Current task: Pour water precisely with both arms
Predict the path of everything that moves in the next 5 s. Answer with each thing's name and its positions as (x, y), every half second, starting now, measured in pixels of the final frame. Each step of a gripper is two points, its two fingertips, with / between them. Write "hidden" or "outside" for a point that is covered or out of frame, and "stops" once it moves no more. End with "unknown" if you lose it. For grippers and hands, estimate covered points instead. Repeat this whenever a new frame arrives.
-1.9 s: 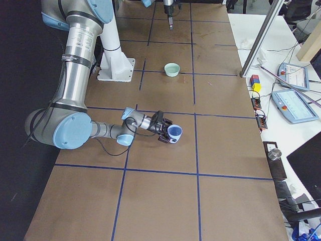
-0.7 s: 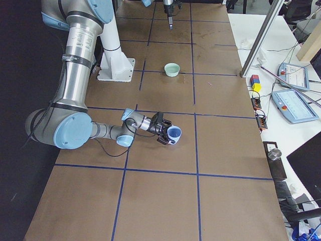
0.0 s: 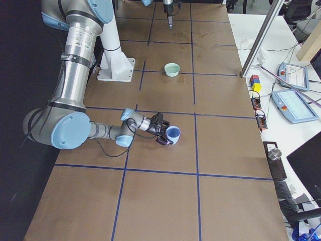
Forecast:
robot's left gripper: (170, 26)/(171, 30) (170, 26)/(171, 30) (170, 26)/(171, 30) (170, 26)/(171, 30) (170, 27)/(170, 31) (169, 28)/(170, 33) (170, 35)/(170, 40) (167, 48)/(167, 53) (167, 55)/(168, 61) (169, 59)/(170, 65) (170, 62)/(172, 67)
robot's right gripper: (175, 131)/(173, 143) (171, 130)/(169, 142) (164, 127)/(163, 140) (158, 130)/(157, 142) (156, 134)/(156, 148) (154, 139)/(155, 154) (158, 148)/(159, 164) (159, 151)/(162, 168) (161, 147)/(165, 164) (161, 144)/(165, 161) (160, 143)/(164, 160)

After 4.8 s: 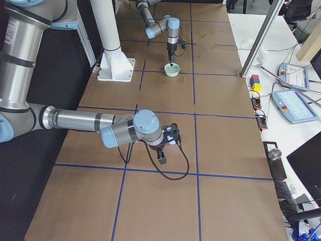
pale green bowl: (172, 70) (172, 70) (173, 69) (175, 60) (175, 50) (176, 40) (178, 29) (177, 28) stops
robot's left gripper: (170, 61)/(171, 67) (171, 64)/(171, 67) (172, 66)/(172, 66) (174, 58)/(174, 58) (174, 47)/(174, 47) (176, 37)/(176, 37) (178, 26)/(178, 26) (177, 25)/(177, 25) (176, 25)/(176, 25) (175, 25)/(175, 25) (178, 20)/(178, 23)

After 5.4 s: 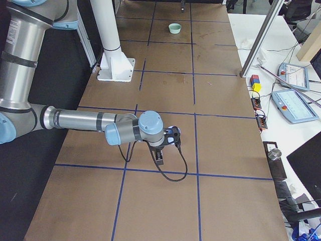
robot's left gripper: (183, 10)/(183, 13) outside/(183, 2) outside outside outside outside outside stops

